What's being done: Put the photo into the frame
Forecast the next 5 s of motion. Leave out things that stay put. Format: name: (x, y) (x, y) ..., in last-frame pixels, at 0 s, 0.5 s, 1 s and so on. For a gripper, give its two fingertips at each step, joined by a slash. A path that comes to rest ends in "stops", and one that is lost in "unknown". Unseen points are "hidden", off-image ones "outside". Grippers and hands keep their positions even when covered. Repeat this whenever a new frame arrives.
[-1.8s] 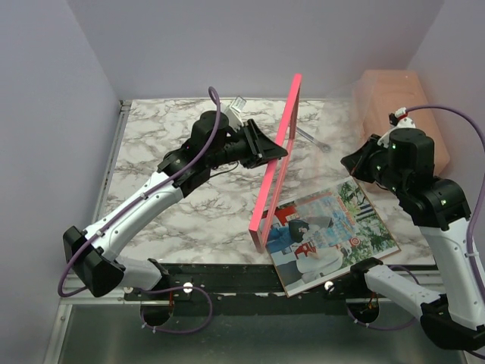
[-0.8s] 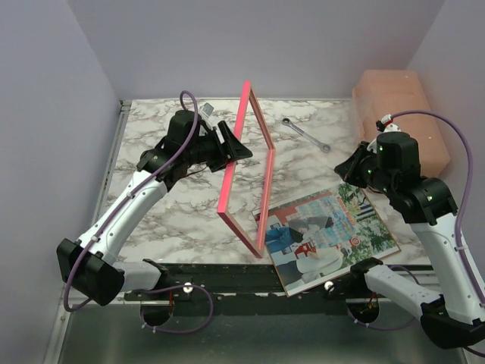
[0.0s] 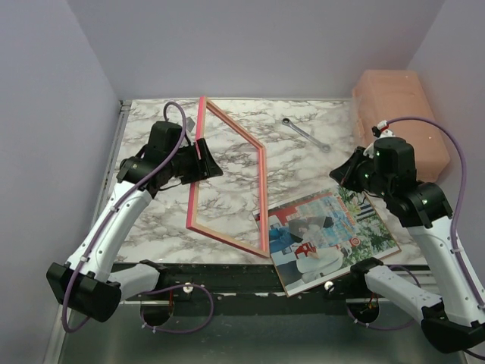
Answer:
pink wooden picture frame: (232, 182) (224, 187) (221, 188) (223, 188) (227, 188) (232, 190) (234, 193) (233, 197) (237, 196) (243, 193) (250, 194)
clear glass pane: (330, 167) (324, 168) (319, 167) (317, 165) (327, 156) (330, 155) (332, 155) (330, 155) (325, 157) (321, 159) (318, 160)
robot's left gripper: (207, 176)/(221, 172) (196, 182)/(207, 178) (188, 186)/(194, 184) (189, 185)/(193, 183) (193, 187)/(198, 185) (200, 192)/(205, 190) (189, 202)/(202, 196) (179, 205)/(197, 198) (180, 211)/(191, 208) (193, 208)/(196, 208) (203, 206)/(207, 206)
robot's right gripper: (332, 173)/(333, 173) (325, 173)/(325, 173) (319, 169)/(319, 169) (318, 169)/(318, 169) (329, 159)/(329, 159) (339, 156)/(339, 156) (338, 157)/(338, 157) (336, 157)/(336, 158) (330, 156)/(330, 156) (328, 157)/(328, 157) (331, 155)/(331, 155)

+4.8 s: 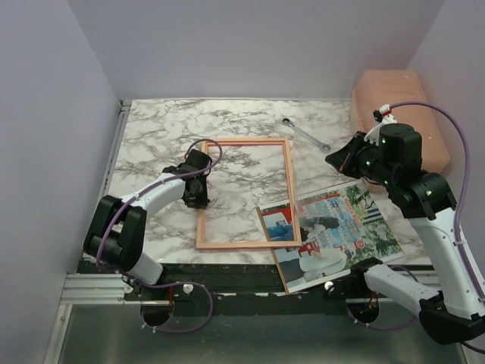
pink wooden picture frame: (248, 193) (252, 195) (256, 198) stops
clear glass pane: (320, 159) (316, 160) (313, 162) (295, 168) (277, 175) (267, 178) (257, 181) (254, 183) (251, 184) stops
robot's left gripper: (201, 206)/(204, 206) (207, 209)/(210, 209) (204, 209)/(220, 208) (199, 206)/(215, 202) (195, 211)/(206, 207) (197, 213)/(205, 210) (196, 213)/(203, 211) (196, 212)/(203, 210) (197, 210)/(204, 208) (204, 210)/(208, 209) (206, 211)/(208, 210)
robot's right gripper: (329, 158)/(329, 158) (335, 149)/(335, 149) (326, 155)/(326, 155) (313, 156)/(313, 156) (297, 159)/(297, 159) (289, 160)/(289, 160) (284, 164)/(284, 164) (279, 170)/(279, 170) (278, 168)/(278, 168) stops

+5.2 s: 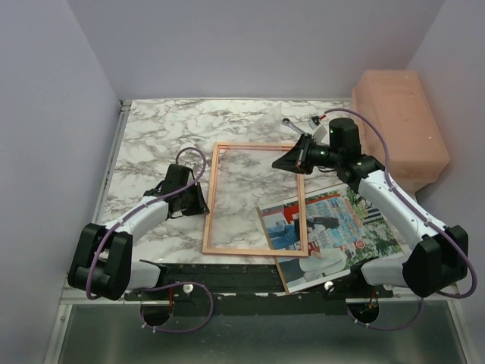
robot's right gripper: (274, 165)/(274, 165) (272, 165)/(272, 165) (272, 165)/(273, 165) (271, 162)/(272, 162) (270, 160)/(270, 160) (269, 157)/(269, 157) (268, 152)/(268, 152) (271, 161)/(271, 161) (272, 164)/(272, 164) (275, 167)/(275, 167) (283, 174)/(283, 174)

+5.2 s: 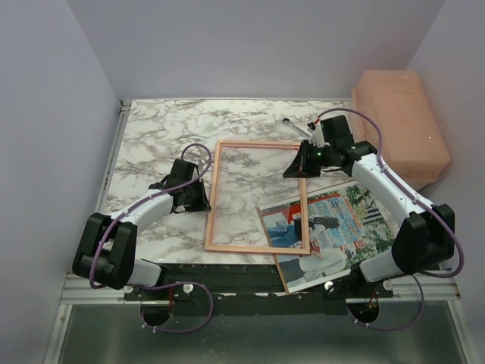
clear glass pane: (255, 187) (256, 190) (258, 193) (258, 194) (258, 196) (257, 197) (257, 198) (255, 196) (253, 195) (252, 192) (251, 190)
robot's right gripper: (285, 176)/(285, 176) (289, 182)/(289, 182) (290, 185)/(290, 185) (289, 188)/(289, 189) (290, 193)/(290, 193) (286, 193)/(287, 193) (290, 201)/(293, 201) (288, 203)/(290, 203) (279, 191)/(279, 191) (277, 183)/(277, 183) (275, 183)/(275, 183)

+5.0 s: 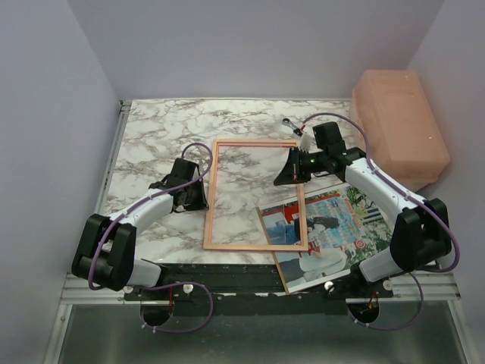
clear glass pane: (251, 190) (249, 187) (249, 185) (248, 182) (247, 179) (247, 178) (247, 178) (249, 181) (250, 184) (251, 189) (252, 190)
robot's right gripper: (275, 183)/(275, 183) (272, 178)/(272, 178) (270, 175)/(270, 175) (269, 173)/(270, 173) (268, 164)/(268, 164) (268, 159)/(268, 159) (268, 161)/(268, 161) (270, 166)/(270, 166) (273, 169)/(273, 169) (276, 176)/(276, 176) (277, 179)/(277, 179)

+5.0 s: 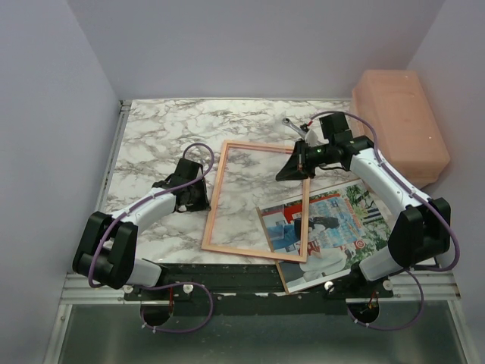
pink wooden picture frame: (260, 199) (260, 199) (261, 201) (261, 200) (261, 200) (263, 199) (267, 198) (272, 198) (272, 198) (272, 198) (263, 196)
clear glass pane: (252, 190) (254, 194) (256, 198) (260, 200) (261, 200) (263, 199) (267, 198) (272, 198) (272, 198) (272, 198) (263, 196)
robot's left gripper: (210, 208)/(210, 208) (210, 208)/(210, 207) (209, 208)/(210, 207) (210, 207)/(210, 207) (210, 207)/(210, 207) (210, 207)/(211, 207) (211, 210)/(211, 210) (204, 211)/(216, 209) (213, 210)/(223, 208) (208, 204)/(222, 201) (200, 188)/(220, 187)
robot's right gripper: (277, 179)/(277, 179) (280, 187)/(280, 187) (284, 193)/(285, 193) (281, 195)/(295, 202) (282, 201)/(302, 208) (282, 202)/(303, 208) (291, 198)/(315, 202) (292, 199)/(317, 202) (295, 200)/(320, 204) (303, 197)/(328, 201) (289, 205)/(312, 211)

